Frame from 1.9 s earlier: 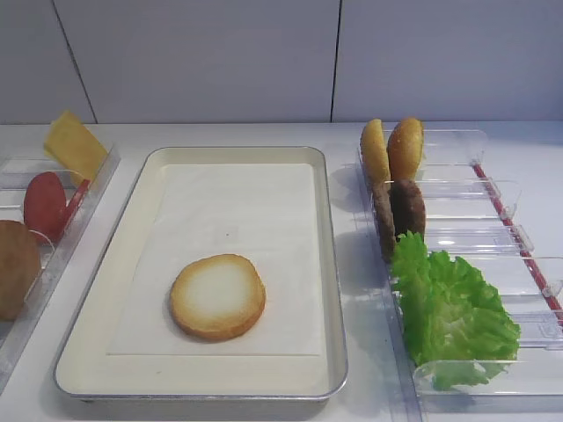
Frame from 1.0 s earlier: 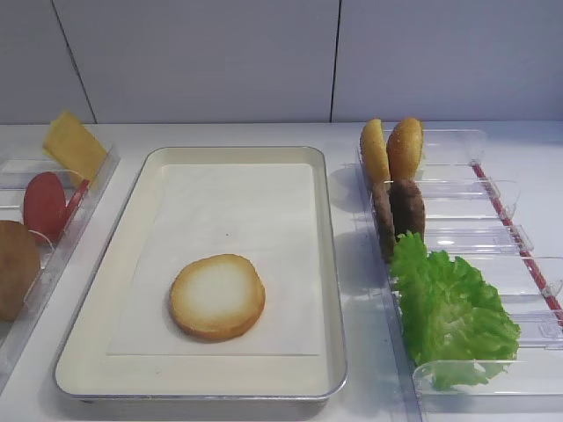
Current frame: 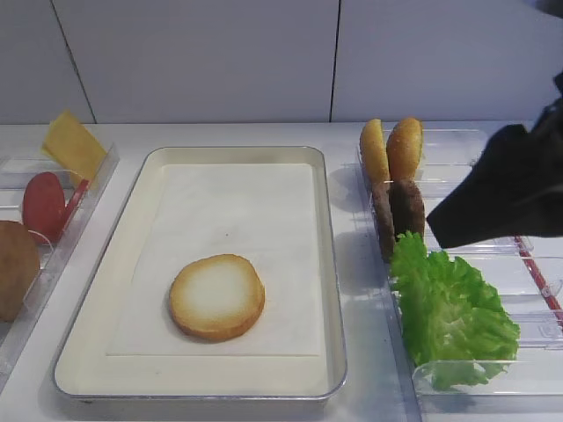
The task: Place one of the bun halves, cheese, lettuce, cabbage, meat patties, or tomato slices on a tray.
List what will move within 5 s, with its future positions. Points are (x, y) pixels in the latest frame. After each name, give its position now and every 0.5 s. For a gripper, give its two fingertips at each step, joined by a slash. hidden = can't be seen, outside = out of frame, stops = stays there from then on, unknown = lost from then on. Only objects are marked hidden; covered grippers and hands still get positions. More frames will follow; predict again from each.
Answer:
green lettuce leaf: (415, 295) (415, 295) (415, 295) (417, 297) (425, 302) (398, 269) (301, 230) (195, 254) (166, 274) (175, 296) (192, 301)
robot's right gripper: (441, 226)/(481, 215) (392, 239)/(429, 233) (396, 246)/(432, 240) (401, 252)/(424, 247) (412, 264)/(417, 262) (403, 254)/(407, 253) (292, 197)/(296, 196) (193, 210)/(198, 210) (147, 255)/(152, 255) (178, 269)/(183, 268) (202, 268)/(207, 267)

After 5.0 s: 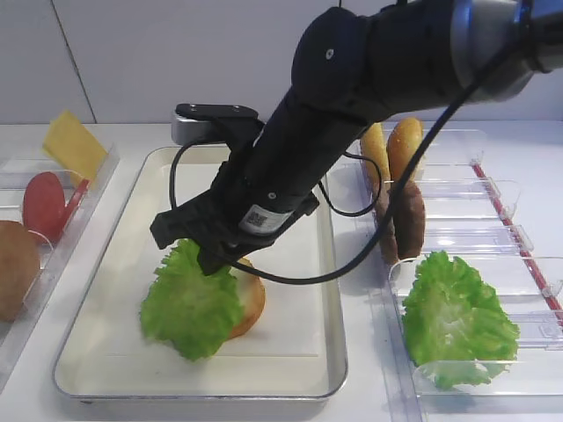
green lettuce leaf: (192, 301) (203, 300) (209, 295) (213, 296) stops
robot's right gripper: (202, 268)/(207, 267) (215, 265)/(219, 264) (222, 259)/(226, 258) (207, 266)/(244, 251) (211, 227)/(261, 206) (339, 132)/(389, 118) (488, 83)/(552, 72) outside outside stops

